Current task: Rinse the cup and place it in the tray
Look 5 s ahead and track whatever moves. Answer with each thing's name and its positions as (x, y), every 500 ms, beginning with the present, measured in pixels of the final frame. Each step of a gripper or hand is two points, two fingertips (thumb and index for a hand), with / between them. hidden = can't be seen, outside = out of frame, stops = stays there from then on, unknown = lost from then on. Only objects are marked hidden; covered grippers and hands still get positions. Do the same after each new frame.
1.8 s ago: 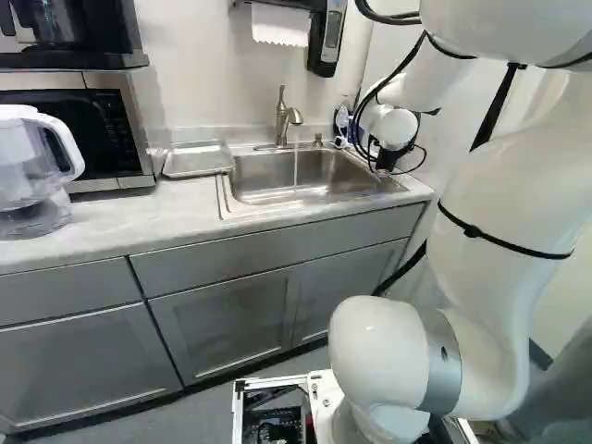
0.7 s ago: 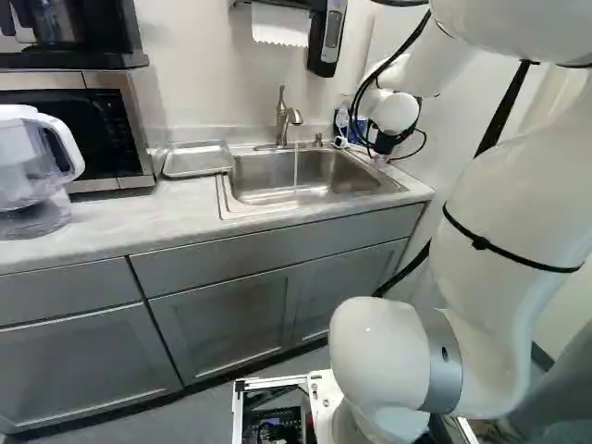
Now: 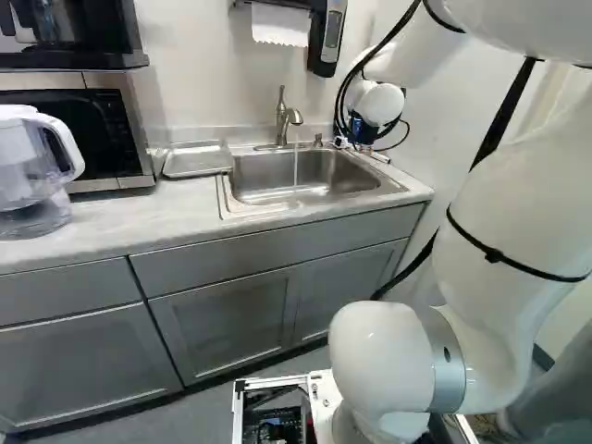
dark plastic cup: (368, 130) (364, 133) (358, 140) (351, 147) (344, 148) (336, 149) (328, 154) (320, 158) (308, 163) (298, 167) (296, 167)
black robot gripper: (358, 121)/(377, 125) (353, 124)/(373, 128) (348, 131)/(368, 135) (340, 139)/(360, 142) (333, 142)/(353, 142) (325, 143)/(347, 143) (317, 147)/(338, 146) (307, 151)/(330, 149) (294, 156)/(318, 153) (283, 160)/(309, 156) (281, 160)/(307, 157)

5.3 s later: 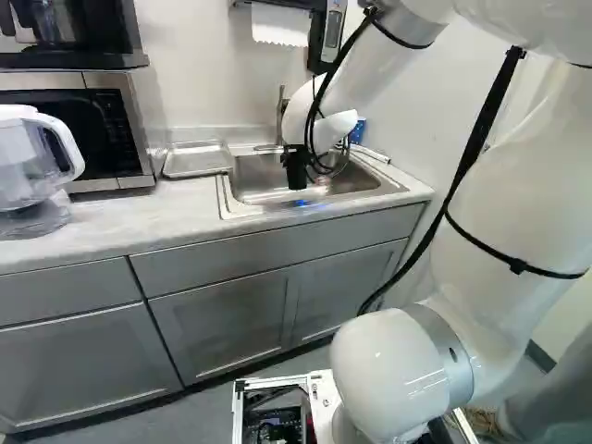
dark plastic cup: (296, 167) (296, 167) (296, 167) (296, 167) (296, 167) (296, 167) (296, 167) (296, 167) (296, 167) (292, 167) (278, 165)
black robot gripper: (281, 159)/(307, 157) (281, 158)/(307, 157) (281, 158)/(307, 157) (281, 158)/(307, 157) (281, 158)/(307, 157) (281, 158)/(307, 157) (281, 158)/(307, 157) (281, 158)/(307, 157) (281, 158)/(307, 157) (277, 158)/(303, 157) (263, 156)/(290, 154)
human hand: outside outside (590, 280)/(585, 278) outside (581, 282)/(567, 296) (579, 281)/(566, 294) (578, 280)/(565, 291) (576, 280)/(564, 288) (575, 279)/(564, 287) (572, 279)/(561, 287) (567, 279)/(557, 286)

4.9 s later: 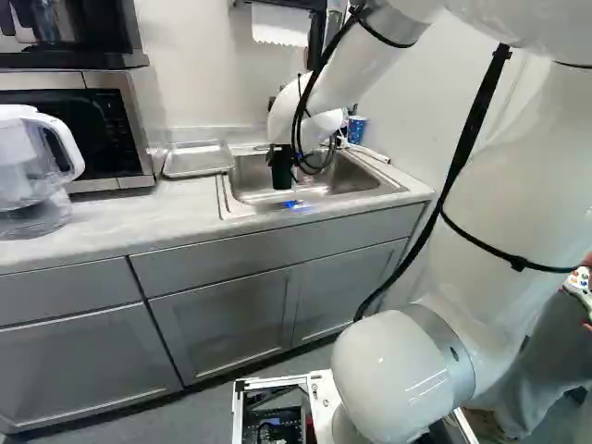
dark plastic cup: (281, 166) (266, 157) (256, 148) (255, 141) (254, 133) (255, 127) (256, 123) (256, 119) (255, 116) stops
black robot gripper: (266, 158)/(293, 156) (251, 150)/(278, 147) (241, 141)/(268, 139) (240, 134)/(267, 132) (240, 125)/(266, 123) (240, 118)/(267, 116) (240, 112)/(268, 112) (240, 106)/(269, 109) (241, 101)/(269, 108) (243, 100)/(268, 112) (245, 99)/(267, 116)
human hand: (568, 278)/(558, 287) (563, 284)/(553, 283) (561, 283)/(551, 282) (565, 275)/(556, 283) (573, 275)/(563, 286) (580, 287)/(570, 297) (584, 297)/(574, 306) (585, 302)/(575, 310) stops

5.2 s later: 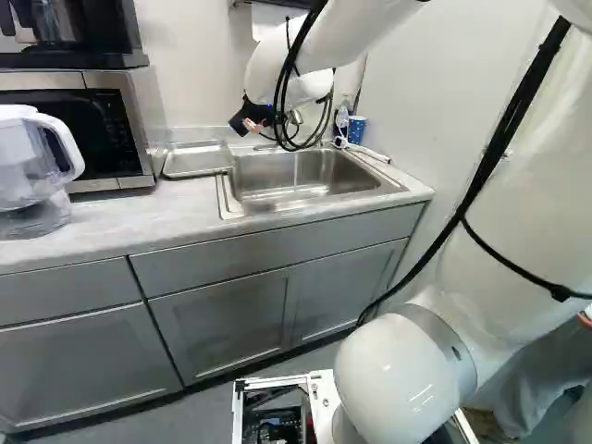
black robot gripper: (246, 98)/(266, 117) (249, 98)/(263, 119) (252, 98)/(259, 121) (255, 98)/(256, 123) (256, 98)/(254, 123) (258, 97)/(253, 122) (255, 98)/(255, 123) (251, 98)/(258, 122) (248, 97)/(262, 120) (245, 96)/(265, 117) (243, 97)/(267, 114)

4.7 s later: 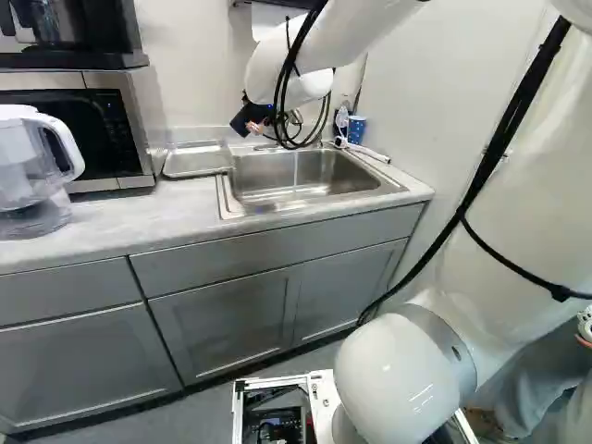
dark plastic cup: (252, 115) (254, 115) (255, 116) (255, 117) (245, 114) (228, 113) (217, 116) (207, 118) (201, 122) (200, 130) (201, 140)
black robot gripper: (244, 96)/(266, 117) (242, 98)/(268, 113) (241, 101)/(269, 109) (240, 104)/(269, 105) (229, 102)/(258, 103) (212, 103)/(240, 101) (201, 107)/(228, 104) (191, 112)/(218, 107) (186, 117)/(212, 112) (185, 127)/(211, 120) (184, 135)/(212, 129)
human hand: (584, 314)/(574, 315) (584, 314)/(574, 315) (586, 314)/(575, 315) (586, 313)/(575, 314) (584, 290)/(562, 295) (589, 295)/(560, 302) (586, 294)/(559, 302) (584, 294)/(559, 302) (581, 292)/(560, 302) (572, 287)/(560, 302) (568, 286)/(558, 302)

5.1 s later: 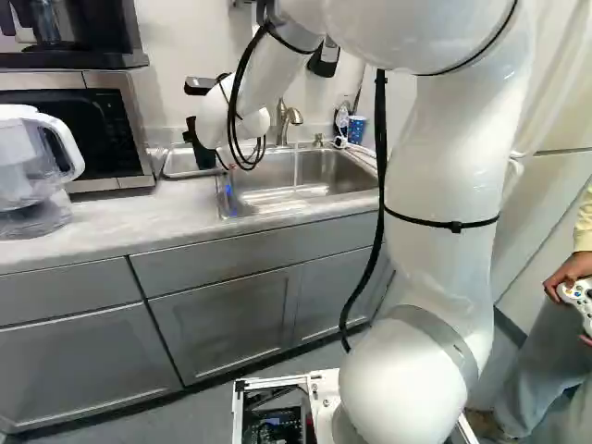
black robot gripper: (184, 137)/(213, 131) (178, 137)/(219, 130) (175, 129)/(219, 122) (174, 119)/(218, 112) (175, 109)/(220, 103) (179, 98)/(223, 94) (187, 90)/(231, 86) (201, 82)/(245, 79) (215, 71)/(260, 69) (230, 65)/(275, 63) (241, 66)/(285, 65)
human hand: (568, 286)/(558, 302) (572, 288)/(555, 296) (578, 258)/(558, 259) (585, 220)/(564, 214) (589, 201)/(570, 193) (590, 194)/(576, 186) (590, 195)/(587, 189) outside outside outside outside

